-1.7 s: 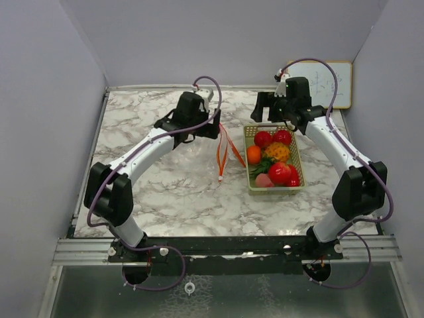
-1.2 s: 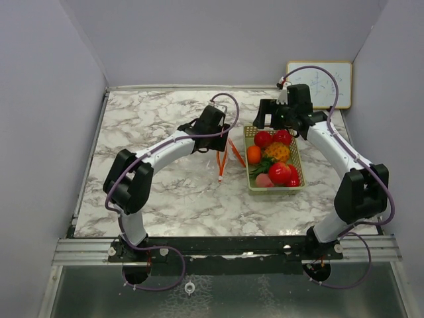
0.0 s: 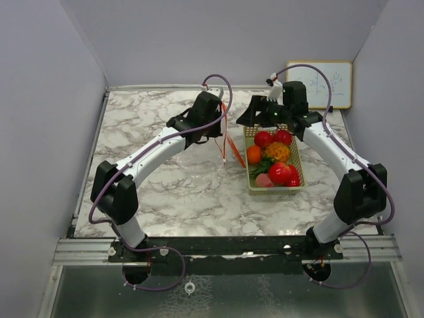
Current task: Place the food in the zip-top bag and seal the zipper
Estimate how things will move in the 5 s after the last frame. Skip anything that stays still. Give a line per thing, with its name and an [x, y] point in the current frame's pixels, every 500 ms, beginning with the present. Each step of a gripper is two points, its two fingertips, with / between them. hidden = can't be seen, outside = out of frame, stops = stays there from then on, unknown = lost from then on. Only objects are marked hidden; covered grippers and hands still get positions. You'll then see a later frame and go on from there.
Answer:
large red apple: [280, 173] [280, 173] [280, 173] [280, 173] [280, 173] [280, 173] [278, 170] [251, 123] [234, 120] [239, 126] [208, 143]
robot's left gripper: [220, 129]/[220, 129] [222, 130]/[222, 130] [213, 126]/[213, 126] [185, 113]/[185, 113] [193, 131]/[193, 131] [199, 132]/[199, 132] [201, 132]/[201, 132] [204, 127]/[204, 127] [215, 130]/[215, 130] [218, 129]/[218, 129] [222, 130]/[222, 130]
robot's right gripper: [237, 121]/[251, 121] [222, 122]/[234, 122] [237, 126]/[238, 127] [228, 132]/[235, 132] [243, 126]/[266, 127] [270, 171]/[295, 174] [270, 170]/[286, 172] [242, 124]/[257, 125] [225, 119]/[236, 123] [228, 123]/[246, 127] [232, 122]/[252, 126]

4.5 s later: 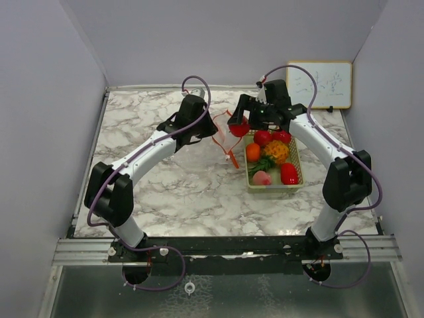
large red apple: [239, 126] [207, 143] [207, 143] [206, 144] [205, 144] [204, 145] stops
red apple with yellow patch: [262, 138] [262, 138] [262, 138] [265, 137] [266, 123] [242, 138] [225, 144] stops
red apple with yellow patch: [281, 136] [281, 136] [281, 136] [286, 138] [288, 139] [288, 139] [288, 139] [288, 139] hidden [281, 127] [254, 135]
pink peach: [262, 179] [262, 179] [262, 179] [261, 178] [260, 178] [260, 178] [260, 178] [260, 178] [264, 178] [267, 180] [272, 180]
robot's right gripper: [228, 123]/[246, 127] [232, 122]/[253, 126] [254, 129]/[276, 131] [258, 140]/[275, 140] [261, 126]/[275, 125] [228, 132]/[240, 130] [242, 126]/[264, 126] [272, 137]/[294, 140] [280, 143]/[297, 144] [272, 130]/[288, 130] [240, 137]/[251, 135]

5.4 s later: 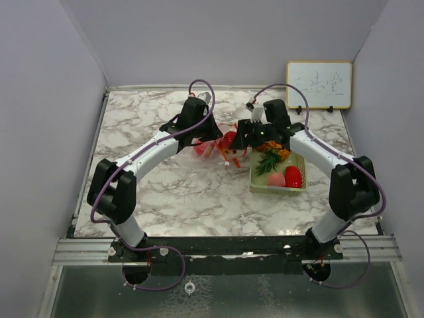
red apple with yellow patch: [231, 141] [235, 146] [237, 150] stops
orange: [260, 143] [260, 141] [260, 141] [264, 141] [266, 141] [266, 141] [267, 139] [269, 136] [273, 136] [276, 138] [277, 137]
toy pineapple: [276, 153] [277, 152] [277, 152] [280, 153] [281, 153] [281, 153] [282, 154] [283, 150] [285, 150] stops
robot's right gripper: [230, 147]/[240, 145] [237, 141]/[257, 138] [251, 137]/[272, 135] [255, 138]/[272, 137] [258, 129]/[276, 128] [262, 136]/[278, 136] [263, 141]/[271, 141] [264, 124]/[271, 124] [260, 130]/[279, 130] [264, 129]/[283, 131] [271, 123]/[290, 125]

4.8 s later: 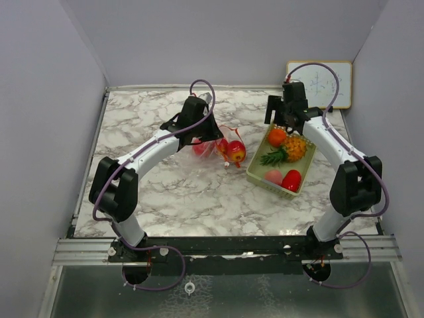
clear zip-top bag with orange zipper: [209, 148] [208, 148] [207, 148] [207, 148] [208, 148] [209, 148] [209, 148] [213, 142] [214, 132] [210, 127] [206, 130]
large red apple: [201, 146] [201, 146] [201, 145] [201, 145] [201, 145] [201, 146] [203, 148] [206, 144] [208, 137] [203, 134] [196, 138]
red apple with yellow patch: [220, 145] [219, 145] [219, 145] [219, 145] [219, 145] [220, 145] [221, 146] [222, 140] [217, 130] [207, 130] [198, 136]
red apple with yellow patch: [236, 151] [235, 152] [235, 152] [235, 152] [235, 152] [236, 152] [237, 152] [234, 143] [228, 129] [219, 124] [210, 129]
orange: [277, 137] [277, 137] [278, 138] [267, 128] [250, 120] [237, 112] [238, 101] [243, 102] stops
robot's left gripper: [223, 136]/[223, 136] [223, 137]/[223, 137] [222, 137]/[222, 137] [222, 137]/[222, 137] [225, 136]/[225, 136] [224, 136]/[224, 136] [224, 135]/[224, 135] [222, 132]/[222, 132] [212, 111]/[212, 111] [205, 111]/[205, 111] [200, 107]/[201, 107]
robot's right gripper: [268, 119]/[287, 121] [269, 133]/[288, 136] [271, 142]/[287, 143] [274, 133]/[290, 134] [243, 136]/[251, 135] [239, 130]/[253, 129] [236, 139]/[247, 138] [240, 138]/[241, 138] [240, 100]/[241, 100] [235, 99]/[252, 96] [236, 104]/[256, 104]

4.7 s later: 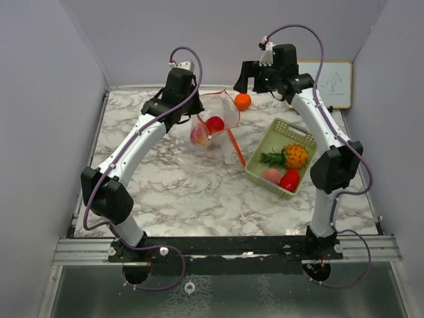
clear zip-top bag with orange zipper: [208, 127] [203, 133] [202, 133] [201, 132] [201, 133] [201, 134] [203, 136] [204, 137] [207, 135] [210, 136] [212, 137]
large red apple: [200, 135] [191, 140] [190, 140] [189, 140] [189, 141] [189, 143] [192, 143] [194, 142] [199, 139] [204, 141] [206, 145]
red apple with yellow patch: [201, 134] [194, 137] [193, 137] [191, 136] [191, 137] [193, 137] [195, 138] [197, 140] [202, 141] [205, 143] [207, 146]
red apple with yellow patch: [215, 125] [207, 132] [205, 132] [204, 131] [205, 132] [205, 134] [207, 134] [208, 134] [209, 135] [211, 138] [213, 141]
orange: [242, 101] [242, 101] [242, 101] [242, 102] [245, 105] [251, 99] [233, 116] [219, 130] [216, 132] [217, 133] [220, 136]
robot's left gripper: [201, 105]/[201, 105] [201, 112]/[201, 112] [197, 113]/[197, 113] [194, 112]/[194, 112] [194, 114]/[194, 113] [195, 117]/[195, 117] [205, 118]/[205, 118] [208, 117]/[208, 117] [212, 113]/[212, 113] [215, 114]/[215, 114] [196, 119]/[215, 116]
robot's right gripper: [235, 88]/[255, 87] [236, 105]/[255, 106] [233, 90]/[251, 92] [233, 94]/[251, 96] [238, 104]/[252, 105] [238, 98]/[253, 98] [211, 124]/[219, 117] [208, 128]/[222, 122] [216, 136]/[226, 123] [213, 145]/[217, 139] [214, 136]/[215, 135]

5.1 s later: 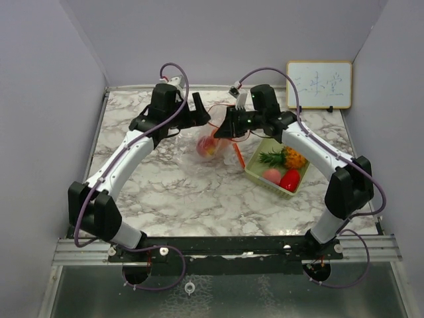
clear zip-top bag with orange zipper: [212, 138] [218, 133] [223, 127] [223, 128] [223, 129] [218, 135] [212, 141] [211, 143] stops
second clear zip-top bag with orange zipper: [207, 156] [208, 157] [209, 157] [209, 157] [209, 157] [204, 161] [200, 165] stops
large red apple: [207, 146] [210, 142] [213, 139] [212, 140] [212, 141] [208, 147] [205, 152] stops
red apple with yellow patch: [207, 146] [209, 143] [210, 140] [209, 140] [209, 141] [201, 147] [193, 152] [191, 154] stops
red apple with yellow patch: [214, 142] [218, 139] [221, 136] [221, 136] [220, 136] [216, 142] [213, 148] stops
orange: [220, 136] [225, 133] [229, 131] [230, 130] [231, 129] [228, 135] [224, 142] [223, 145] stops
robot's left gripper: [188, 120]/[209, 117] [186, 116]/[203, 123] [206, 120]/[223, 133] [206, 114]/[222, 126] [220, 120]/[220, 120] [212, 118]/[212, 118] [210, 122]/[210, 122] [210, 136]/[210, 136] [210, 137]/[210, 137] [209, 138]/[209, 138] [208, 133]/[212, 136]
robot's right gripper: [215, 135]/[217, 135] [216, 113]/[217, 114] [214, 112]/[215, 113] [214, 114]/[215, 115] [215, 113]/[216, 114] [238, 89]/[244, 89] [236, 103]/[237, 95] [211, 125]/[209, 116] [209, 129]/[208, 121] [206, 128]/[206, 126] [206, 123]/[206, 122]

